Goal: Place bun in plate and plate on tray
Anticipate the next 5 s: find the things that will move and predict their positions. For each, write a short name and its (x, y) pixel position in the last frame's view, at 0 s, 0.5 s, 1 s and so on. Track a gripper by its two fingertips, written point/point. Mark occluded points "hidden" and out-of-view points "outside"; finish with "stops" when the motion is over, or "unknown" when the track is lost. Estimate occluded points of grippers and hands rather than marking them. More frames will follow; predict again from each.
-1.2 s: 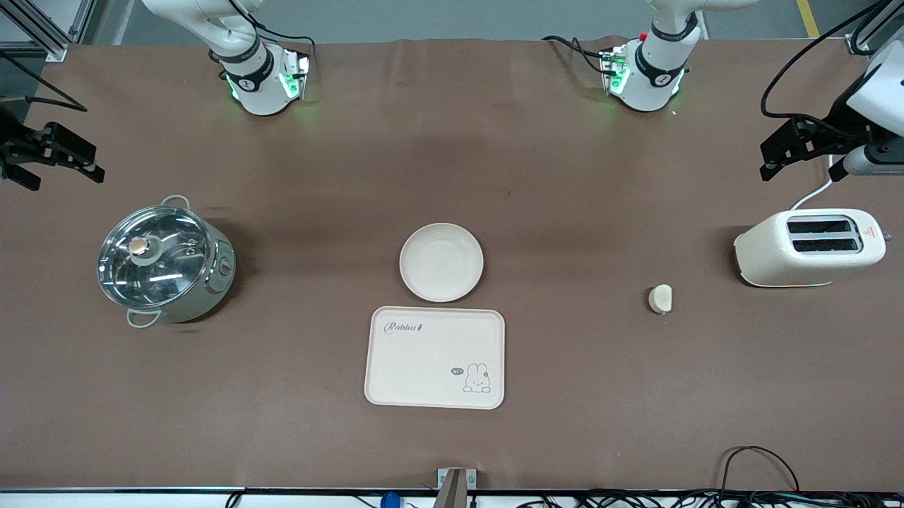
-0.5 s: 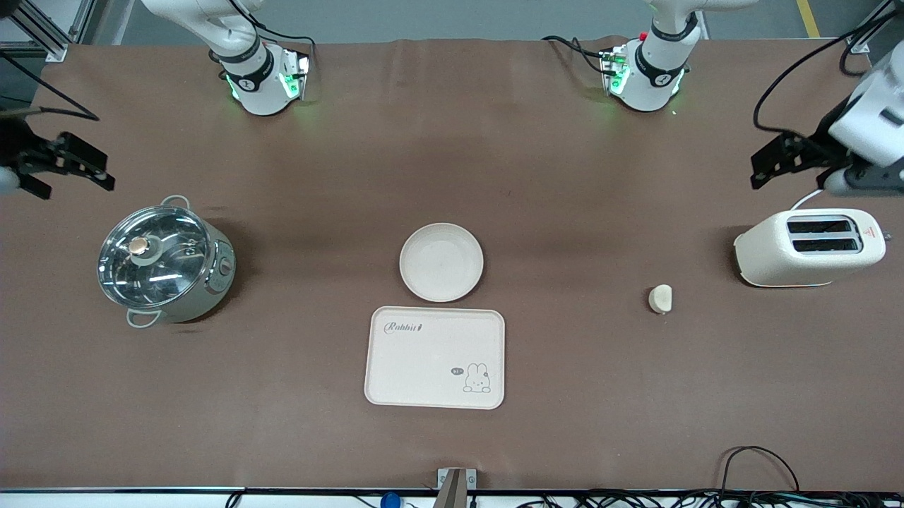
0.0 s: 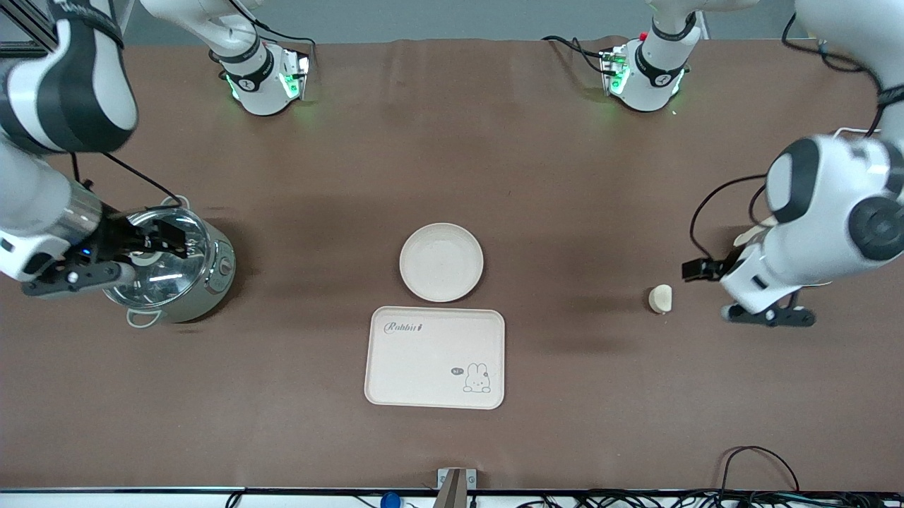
small cream bun: (660, 299) (660, 299) (632, 296) (596, 291) (561, 287) hidden (438, 268) stops
robot's left gripper: (689, 278)/(736, 280) (659, 306)/(700, 311) (652, 302)/(681, 305) (650, 303)/(654, 303) (570, 292)/(573, 292) (465, 254)/(468, 253) (440, 261)/(459, 255) (431, 262)/(464, 250) (464, 281)/(500, 271) (572, 307)/(616, 304) (644, 299)/(693, 294)
robot's right gripper: (132, 264)/(183, 254) (210, 289)/(252, 277) (259, 291)/(296, 279) (294, 289)/(327, 277) (300, 288)/(333, 277) (322, 291)/(353, 281) (334, 289)/(363, 281) (338, 288)/(367, 280) (360, 291)/(386, 283) (376, 287)/(397, 280) (395, 275)/(413, 268)

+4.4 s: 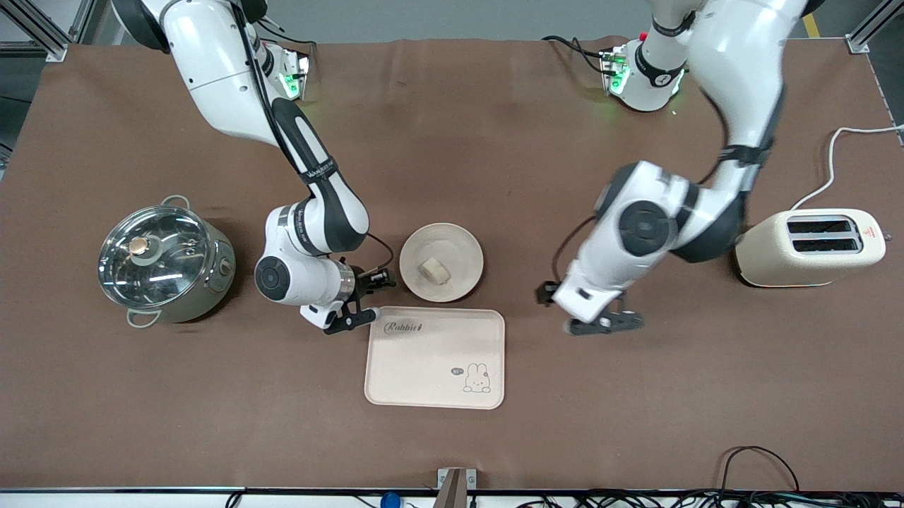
small cream bun: (435, 270) (436, 269) (437, 269) (438, 270) (433, 303) (428, 335) (426, 359) stops
round cream plate: (441, 262) (442, 262) (444, 261) (445, 262) (440, 298) (435, 334) (431, 360) stops
robot's left gripper: (546, 302)/(589, 298) (635, 306)/(683, 302) (704, 253)/(761, 250) (772, 196)/(834, 195) stops
robot's right gripper: (372, 289)/(394, 282) (392, 278)/(411, 270) (403, 270)/(414, 265) (406, 269)/(407, 268) (398, 291)/(399, 290) (392, 338)/(393, 338) (392, 355)/(394, 355) (369, 354)/(392, 353) (257, 348)/(300, 341) (124, 284)/(176, 279) (55, 179)/(112, 175)

